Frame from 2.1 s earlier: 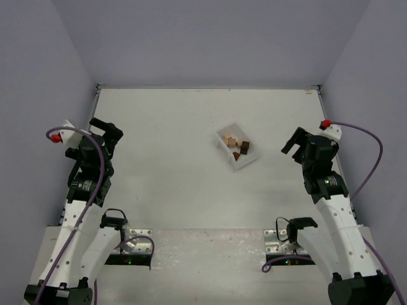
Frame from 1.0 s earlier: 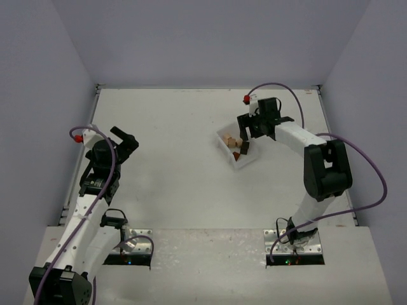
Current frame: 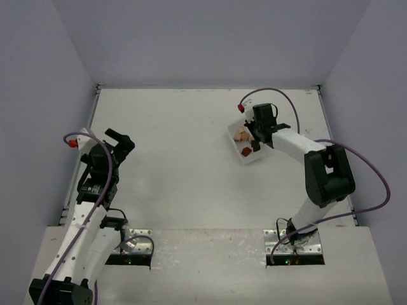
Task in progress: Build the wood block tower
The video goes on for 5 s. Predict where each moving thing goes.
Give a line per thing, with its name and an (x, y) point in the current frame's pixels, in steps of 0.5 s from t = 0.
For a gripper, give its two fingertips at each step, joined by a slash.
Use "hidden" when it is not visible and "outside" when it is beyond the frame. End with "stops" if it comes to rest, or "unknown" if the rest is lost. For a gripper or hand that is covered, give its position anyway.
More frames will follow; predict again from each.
translucent plastic bin: (248, 141) (266, 135) (269, 131) (263, 132) (258, 131) (257, 130) (257, 123) (258, 115) (276, 113) (292, 113) (290, 122)
dark brown arch block: (256, 146) (263, 146) hidden (263, 150) hidden hidden hidden (226, 151) stops
reddish triangular block: (246, 151) (261, 147) hidden (268, 147) hidden (245, 158) stops
light wood cube: (251, 138) hidden hidden hidden hidden hidden hidden (245, 151) stops
light wood cube: (245, 137) hidden hidden hidden hidden hidden hidden (233, 170) (231, 177) (228, 186) (225, 197)
light wood cube: (238, 137) (257, 132) hidden hidden hidden hidden hidden (230, 142) stops
light wood cube: (242, 130) (258, 130) hidden hidden hidden hidden hidden (240, 140) stops
robot's right gripper: (257, 134)/(259, 133) (279, 125)/(281, 124) (274, 128)/(274, 127) (262, 131)/(262, 130) (255, 131)/(255, 129) (255, 130)/(255, 129) (265, 105)/(266, 104) (256, 103)/(256, 101) (264, 85)/(266, 85) (300, 121)/(302, 122) (286, 124)/(305, 133)

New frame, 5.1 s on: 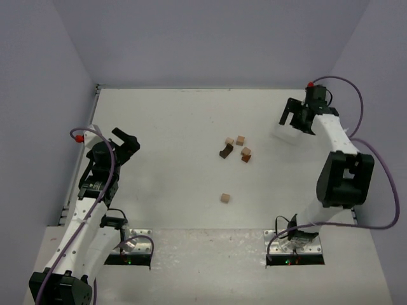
light wood cube: (225, 198) (223, 208) hidden hidden hidden hidden hidden (236, 147) stops
robot's left gripper: (117, 151)/(134, 138) (119, 149)/(137, 137) (119, 148)/(137, 136) (118, 148)/(135, 135) (115, 148)/(133, 135) (115, 149)/(133, 136) (146, 146)/(164, 141) (199, 144)/(217, 151) (217, 146)/(233, 155) (222, 149)/(229, 154) (222, 153)/(225, 156)
robot's right gripper: (280, 123)/(300, 131) (222, 199)/(242, 193) (218, 219)/(227, 216) (221, 199)/(225, 198) (229, 150)/(234, 150) (236, 146)/(241, 146) (233, 148)/(247, 147) (246, 144)/(268, 146) (261, 155)/(283, 160) stops

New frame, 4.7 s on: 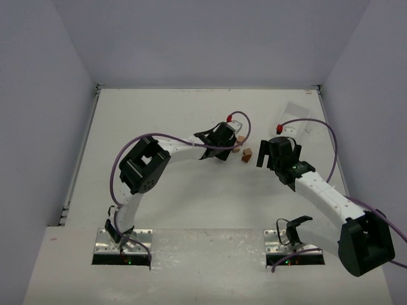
dark brown arch block: hidden (217, 141) (222, 147) (225, 155) (225, 158) (226, 158) (224, 149) (222, 160) (221, 164) stops
robot's left gripper: (224, 151)/(227, 154) (213, 155)/(217, 157) (216, 151)/(219, 153) (219, 158)/(220, 162) (218, 161)/(219, 165) (220, 162)/(221, 166) (211, 150)/(221, 163) (150, 142)/(169, 136) (147, 151)/(166, 145) stops
robot's right gripper: (262, 158)/(284, 162) (252, 157)/(273, 159) (227, 158)/(239, 152) (226, 164)/(229, 151) (227, 167)/(228, 153) (226, 161)/(226, 153) (223, 150)/(224, 147) (218, 159)/(222, 157) (218, 162)/(223, 160) (217, 161)/(223, 158) (211, 162)/(227, 154)

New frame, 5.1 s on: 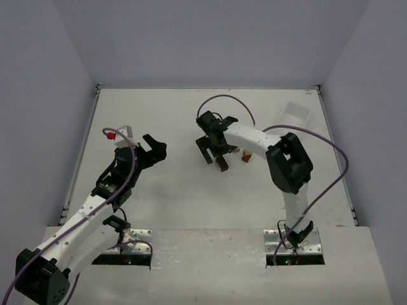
light wood cube: (247, 152) hidden (247, 152) (248, 152) (248, 148) (220, 160) (222, 162) stops
robot's right gripper: (211, 161)/(229, 153) (233, 155)/(254, 152) (239, 150)/(256, 151) (246, 151)/(251, 151) (245, 143)/(250, 143) (218, 156)/(223, 154) (218, 159)/(223, 156) (219, 159)/(224, 157) (219, 160)/(223, 158) (216, 161)/(226, 156) (213, 162)/(226, 155)

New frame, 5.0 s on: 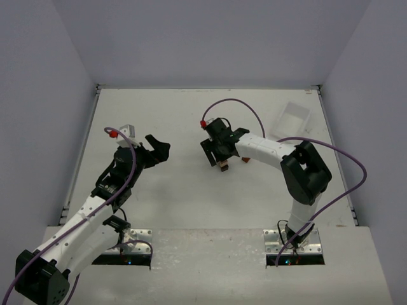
light wood cube: hidden hidden hidden hidden (236, 147) (236, 147) hidden hidden (231, 161) (222, 176) (220, 180)
robot's left gripper: (149, 149)/(168, 144) (149, 149)/(168, 145) (149, 150)/(168, 145) (149, 150)/(168, 146) (149, 150)/(168, 146) (149, 151)/(168, 146) (150, 151)/(169, 147) (151, 152)/(170, 148) (180, 155)/(194, 157) (206, 174)/(217, 181) (216, 178)/(221, 180)
robot's right gripper: (213, 162)/(226, 156) (215, 161)/(229, 154) (217, 161)/(231, 154) (216, 162)/(230, 154) (221, 152)/(241, 145) (231, 155)/(250, 151) (231, 152)/(243, 150) (236, 155)/(241, 154) (230, 162)/(234, 159) (218, 185)/(219, 180) (218, 186)/(218, 181)

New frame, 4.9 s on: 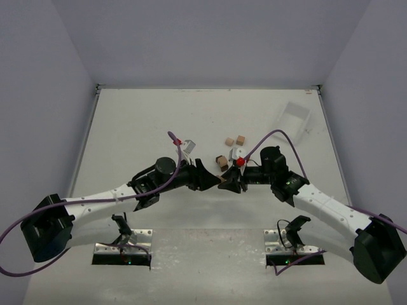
light wood cube: (220, 180) (221, 180) (225, 172) hidden hidden hidden hidden hidden hidden hidden hidden
robot's left gripper: (215, 178)/(220, 180) (219, 179)/(221, 180) (223, 174)/(226, 175) (218, 153)/(222, 154) (222, 153)/(226, 154) stops
robot's right gripper: (218, 186)/(219, 181) (218, 187)/(219, 182) (218, 193)/(224, 173) (243, 171)/(264, 166) (258, 166)/(280, 168) (260, 167)/(282, 170) (261, 168)/(283, 172) stops

